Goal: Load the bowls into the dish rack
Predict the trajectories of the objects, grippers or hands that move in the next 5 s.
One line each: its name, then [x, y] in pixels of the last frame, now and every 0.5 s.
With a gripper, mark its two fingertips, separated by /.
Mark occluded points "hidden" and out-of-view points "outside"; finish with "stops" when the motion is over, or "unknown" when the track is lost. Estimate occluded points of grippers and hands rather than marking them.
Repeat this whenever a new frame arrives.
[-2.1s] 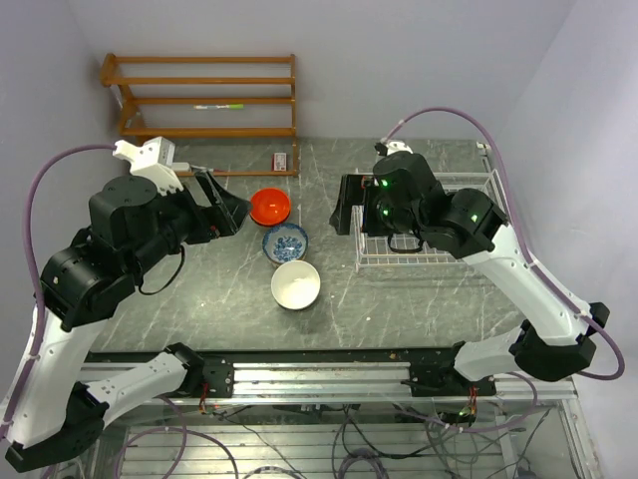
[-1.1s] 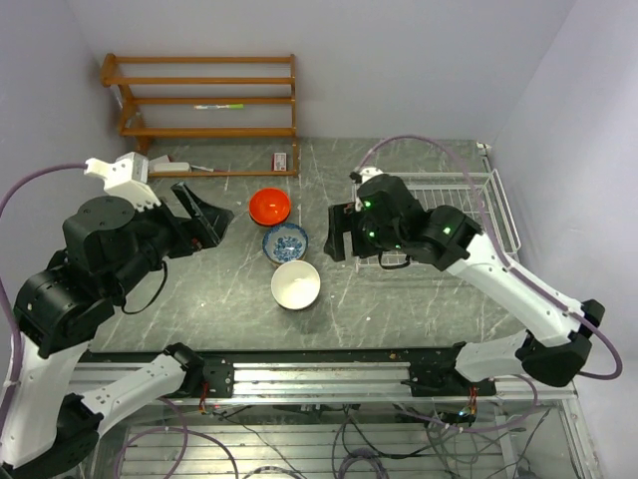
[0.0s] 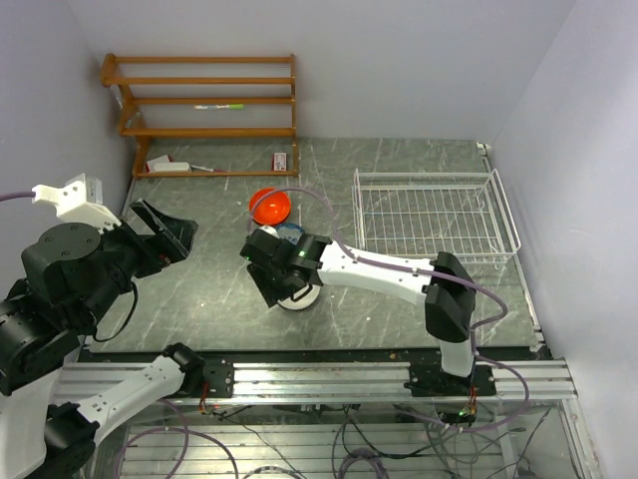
plain white bowl: [296, 284] [296, 284] [298, 284] [300, 269] [330, 206] [378, 188] [380, 186] [379, 195] [379, 205] [382, 212] [388, 215]
robot's left gripper: [157, 234]/[195, 219] [162, 229]/[203, 216] [157, 231]/[198, 218] [152, 232]/[193, 219] [151, 229]/[192, 215] [157, 226]/[199, 213] [165, 218]/[207, 206] [165, 213]/[208, 200] [171, 209]/[213, 197] [171, 208]/[214, 197] [177, 206]/[220, 196]
robot's right gripper: [270, 300]/[283, 292] [276, 301]/[282, 297] [277, 296]/[277, 296] [268, 289]/[268, 289] [316, 199]/[316, 199] [378, 180]/[378, 180] [382, 177]/[382, 177] [386, 184]/[386, 184] [386, 194]/[386, 194] [386, 203]/[386, 203] [398, 205]/[398, 208]

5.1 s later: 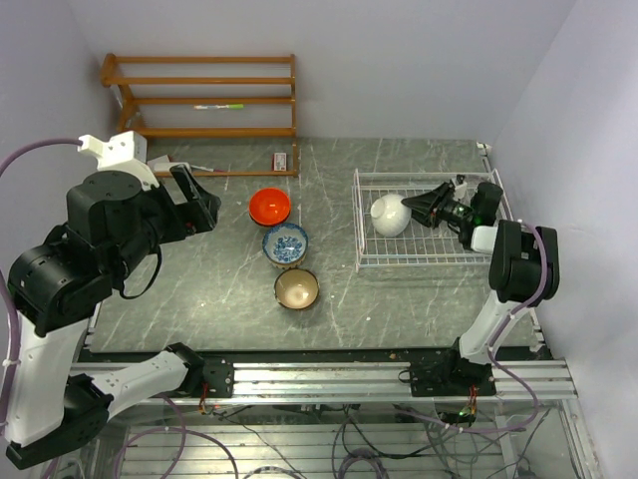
plain white bowl: [390, 216] [394, 218] [395, 227] [395, 233] [395, 233] [395, 233] [395, 233] [395, 233] [395, 233] [398, 224] [404, 219]
robot's left gripper: [176, 206]/[220, 196] [173, 209]/[216, 199] [167, 211]/[211, 201] [166, 212]/[209, 202] [167, 211]/[210, 201] [165, 213]/[208, 203] [165, 217]/[208, 207] stops
robot's right gripper: [402, 203]/[402, 208] [407, 202]/[412, 213] [410, 213]/[418, 225] [417, 205]/[429, 217] [406, 204]/[423, 211] [389, 205]/[421, 207] [387, 215]/[421, 215] [384, 219]/[416, 218] [389, 225]/[413, 224] [399, 222]/[407, 222] [417, 215]/[424, 216]

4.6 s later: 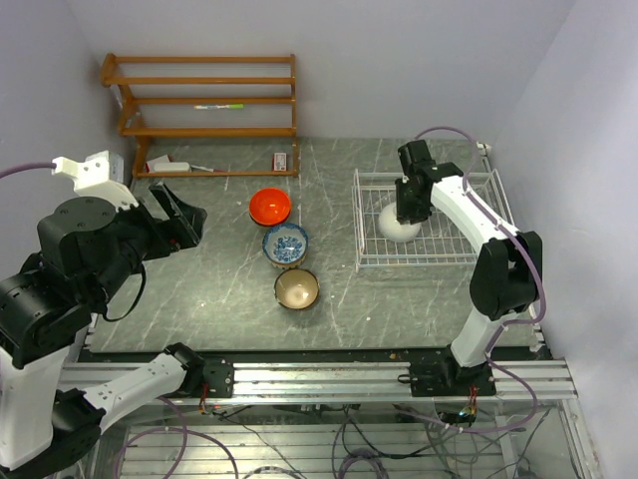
plain white bowl: [399, 223] [405, 219] [405, 219] [420, 215] [445, 210] [455, 206] [464, 203] [471, 202] hidden [471, 202] [471, 202]
robot's left gripper: [162, 218]/[205, 208] [160, 217]/[203, 207] [160, 219]/[203, 208] [163, 218]/[206, 207] [167, 216]/[210, 206] [164, 216]/[207, 206] [162, 216]/[205, 206] [163, 218]/[206, 208] [150, 212]/[194, 201] [126, 212]/[170, 198] [132, 215]/[175, 201]
robot's right gripper: [403, 221]/[410, 221] [415, 214]/[423, 215] [387, 200]/[397, 201] [385, 207]/[395, 207] [419, 212]/[430, 213] [441, 206]/[451, 208] [461, 208]/[471, 210] [456, 207]/[470, 211] [348, 208]/[368, 206] [286, 306]/[304, 294] [280, 315]/[295, 300]

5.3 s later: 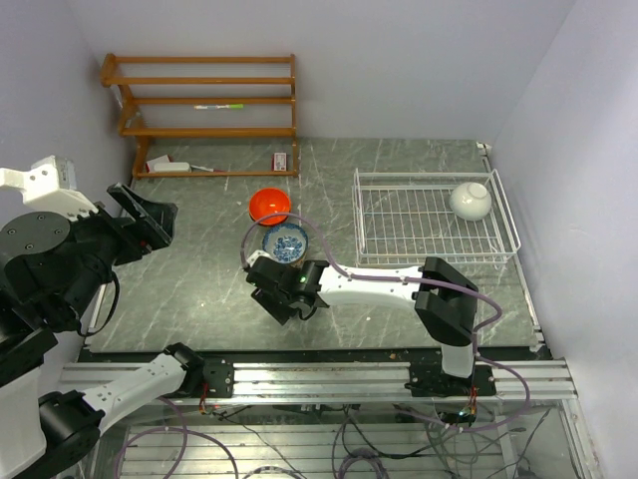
dark brown bowl with tan interior: [296, 288] [296, 288] [297, 275] [310, 245] [369, 197] [382, 206] [379, 224] [380, 221] [388, 220] [394, 221] [395, 225]
robot's left gripper: [131, 216]/[175, 202] [129, 217]/[172, 202] [122, 221]/[165, 205] [117, 220]/[159, 205] [135, 208]/[178, 194] [137, 204]/[181, 190] [137, 201]/[181, 188] [140, 199]/[184, 186] [142, 196]/[188, 184] [145, 197]/[190, 185] [140, 199]/[184, 187]
robot's right gripper: [279, 312]/[290, 300] [284, 305]/[288, 300] [287, 301]/[287, 300] [286, 242]/[287, 241] [370, 191]/[370, 191] [382, 195]/[382, 195] [379, 210]/[379, 211] [384, 210]/[384, 211] [400, 207]/[400, 212] [407, 206]/[409, 213] [412, 212]/[420, 223]

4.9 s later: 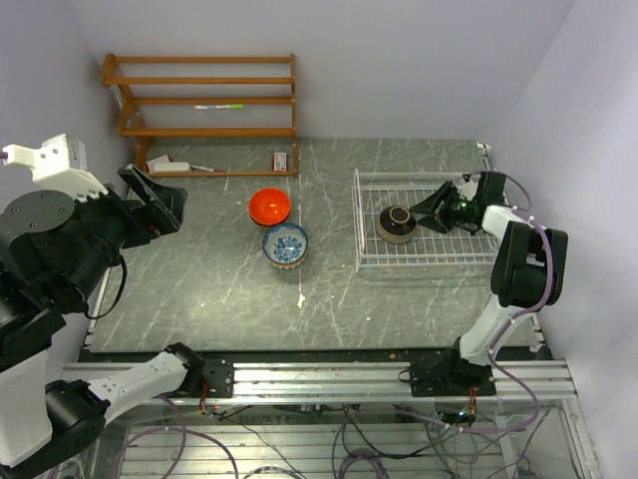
dark brown bowl with tan interior: [396, 225] [394, 226] [394, 226] [394, 226] [399, 226] [436, 238] [472, 239] [478, 239] stops
robot's left gripper: [141, 199]/[185, 186] [134, 203]/[178, 191] [134, 206]/[177, 194] [137, 208]/[181, 196] [142, 204]/[187, 193] [142, 203]/[187, 192] [143, 204]/[189, 194] [143, 203]/[190, 194] [151, 197]/[197, 189] [121, 213]/[166, 200] [104, 227]/[148, 212]
robot's right gripper: [411, 210]/[417, 220] [417, 203]/[430, 214] [389, 204]/[415, 209] [386, 211]/[412, 212] [390, 214]/[416, 216] [430, 223]/[456, 231] [467, 225]/[492, 237] [476, 220]/[501, 232] [399, 182]/[427, 188] [278, 222]/[302, 214] [258, 252]/[277, 247]

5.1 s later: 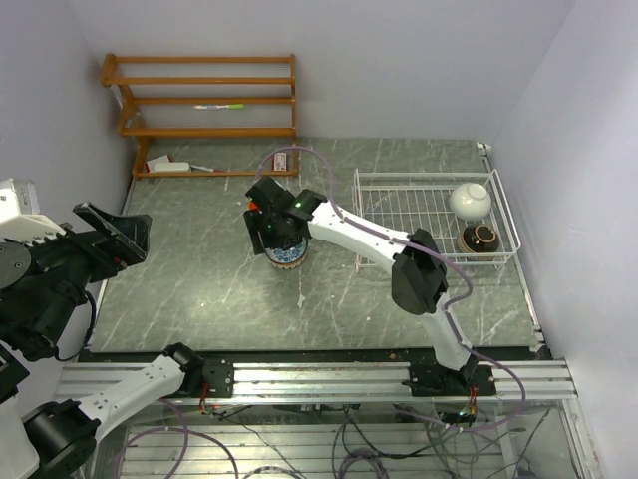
blue and white floral bowl: [285, 243] [285, 243] [286, 242] [285, 236] [293, 226] [327, 221] [361, 215] [376, 213] [379, 215] [390, 217] [394, 221]
robot's left gripper: [104, 228]/[148, 212] [107, 226]/[151, 211] [108, 226]/[152, 211] [108, 226]/[153, 212] [108, 225]/[153, 211] [114, 219]/[160, 205] [120, 211]/[166, 198] [119, 210]/[165, 197] [123, 207]/[169, 194] stops
robot's right gripper: [257, 251]/[277, 246] [262, 256]/[275, 252] [266, 247]/[266, 247] [272, 243]/[272, 243] [270, 213]/[270, 213] [374, 178]/[374, 178] [387, 198]/[387, 198] [378, 203]/[378, 203] [388, 204]/[388, 204] [405, 209]/[406, 211] [414, 213]/[416, 216]

